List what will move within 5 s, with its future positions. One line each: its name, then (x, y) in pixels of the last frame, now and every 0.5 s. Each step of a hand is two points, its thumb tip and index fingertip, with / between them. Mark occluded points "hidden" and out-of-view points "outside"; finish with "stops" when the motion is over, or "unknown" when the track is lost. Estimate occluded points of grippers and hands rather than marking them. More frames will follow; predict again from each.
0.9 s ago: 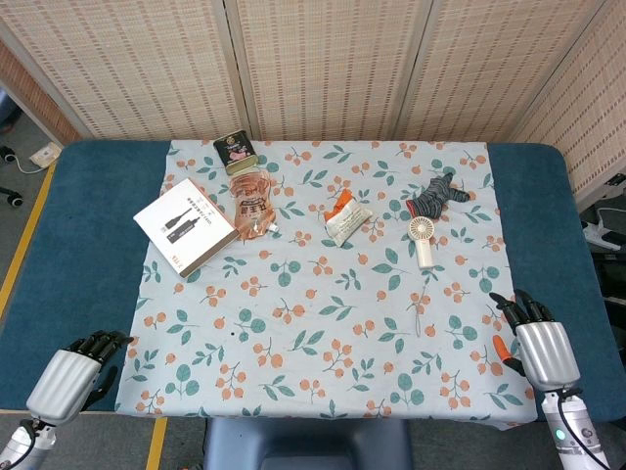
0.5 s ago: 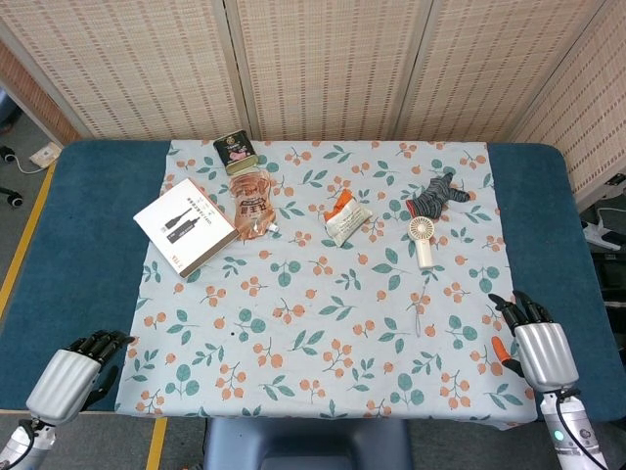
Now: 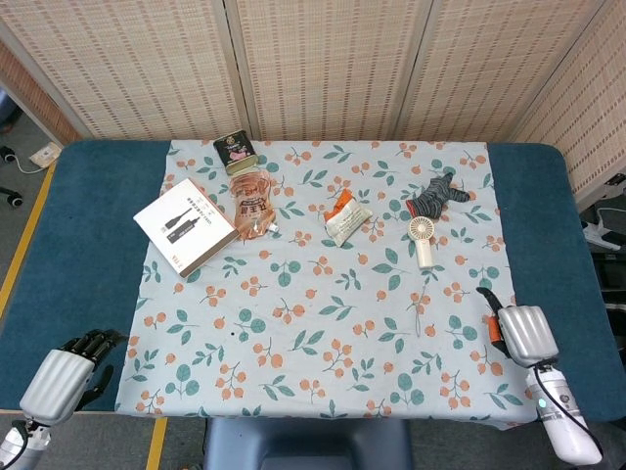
right robot hand: (491, 318)/(477, 289) (478, 300)/(465, 267) (465, 286)/(453, 253) (454, 277)/(443, 244) (445, 274)/(433, 241) (441, 271)/(429, 240) (439, 272)/(427, 243) (437, 272)/(425, 243) (435, 271)/(423, 242) stops

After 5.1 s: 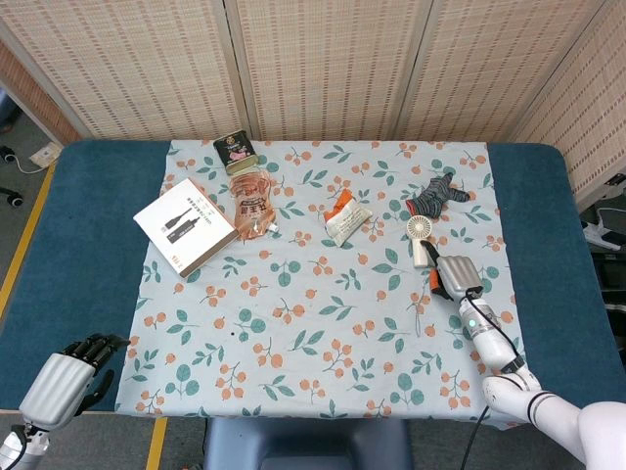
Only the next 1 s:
right robot hand: (433, 270)/(421, 241) (432, 270)/(420, 242) (449, 283)/(436, 253)

